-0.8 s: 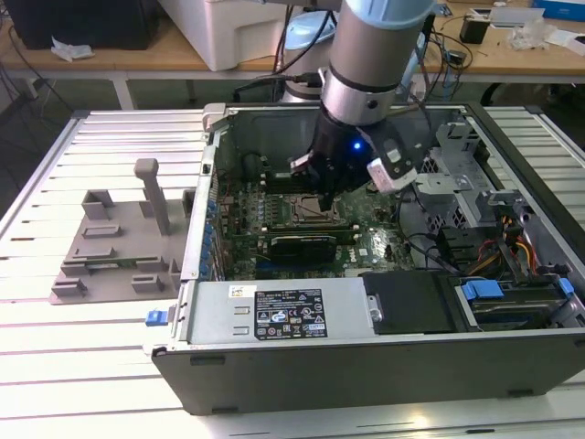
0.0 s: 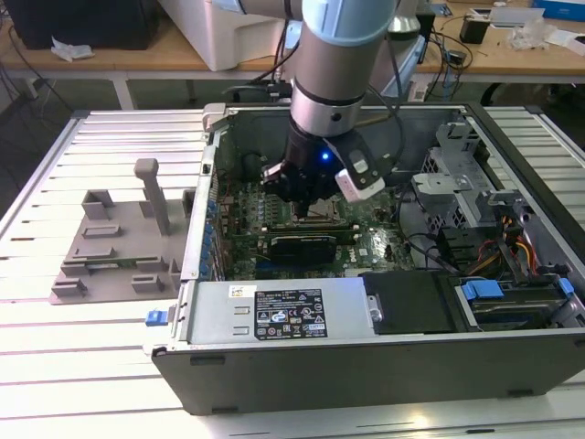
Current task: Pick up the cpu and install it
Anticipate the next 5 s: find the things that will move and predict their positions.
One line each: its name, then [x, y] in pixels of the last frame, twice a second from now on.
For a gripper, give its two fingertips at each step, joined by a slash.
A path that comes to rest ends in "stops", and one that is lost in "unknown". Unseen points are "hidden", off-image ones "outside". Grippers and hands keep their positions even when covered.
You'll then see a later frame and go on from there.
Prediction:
gripper: [301, 212]/[301, 212] [298, 214]/[297, 214] [290, 217]/[290, 217] [287, 217]/[287, 217] [287, 219]/[286, 219] [288, 214]/[287, 214] [288, 200]/[288, 200] [291, 196]/[291, 196] [297, 196]/[297, 196] [306, 198]/[306, 198] [307, 208]/[307, 208]

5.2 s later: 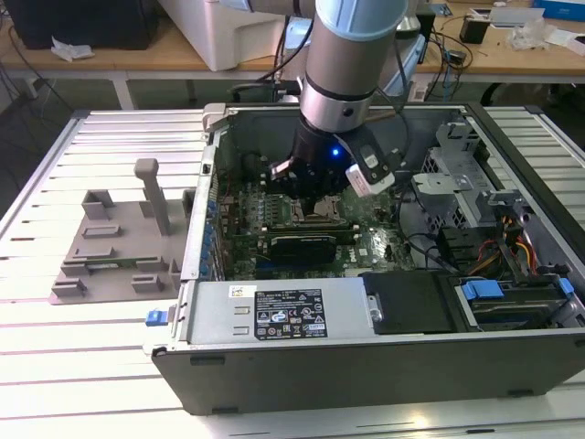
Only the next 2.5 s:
gripper: [307, 210]/[307, 210] [306, 215]/[305, 215] [299, 219]/[299, 219] stops

